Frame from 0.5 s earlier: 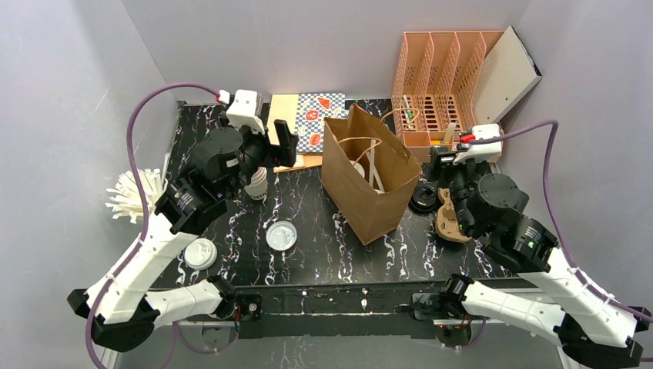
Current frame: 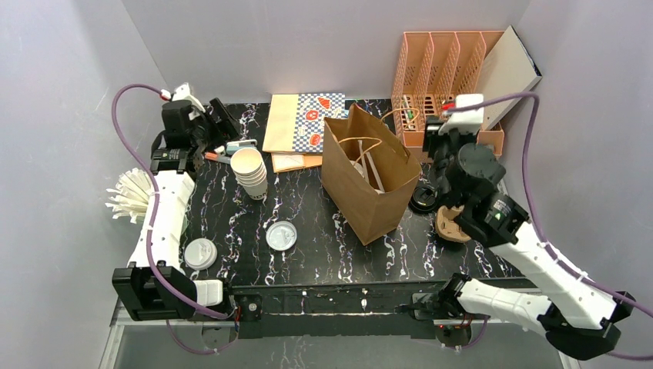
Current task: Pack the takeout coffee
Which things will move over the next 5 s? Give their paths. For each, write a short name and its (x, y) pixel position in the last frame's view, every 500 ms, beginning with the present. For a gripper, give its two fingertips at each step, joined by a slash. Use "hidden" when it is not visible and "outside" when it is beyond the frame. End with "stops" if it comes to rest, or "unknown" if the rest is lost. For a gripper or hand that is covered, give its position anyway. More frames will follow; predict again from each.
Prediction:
stack of white paper cups: (251, 173) (251, 173) (251, 173) (251, 173) (251, 173) (251, 168) (249, 155) (249, 149) stops
robot's left gripper: (216, 136)/(239, 124) (204, 137)/(228, 125) (207, 177)/(233, 163) (236, 203)/(260, 189) (249, 193)/(264, 186) (255, 190)/(260, 188) (257, 182)/(260, 180) (255, 174)/(262, 171) (231, 177)/(250, 169) (216, 190)/(237, 183) (223, 192)/(245, 188)
robot's right gripper: (436, 118)/(456, 117) (485, 107)/(502, 115) (476, 139)/(493, 151) (474, 139)/(490, 152) (472, 137)/(487, 151) (471, 135)/(486, 148) (466, 136)/(481, 149) (457, 142)/(478, 158) (432, 160)/(458, 164) (423, 180)/(447, 182) (422, 175)/(447, 175)

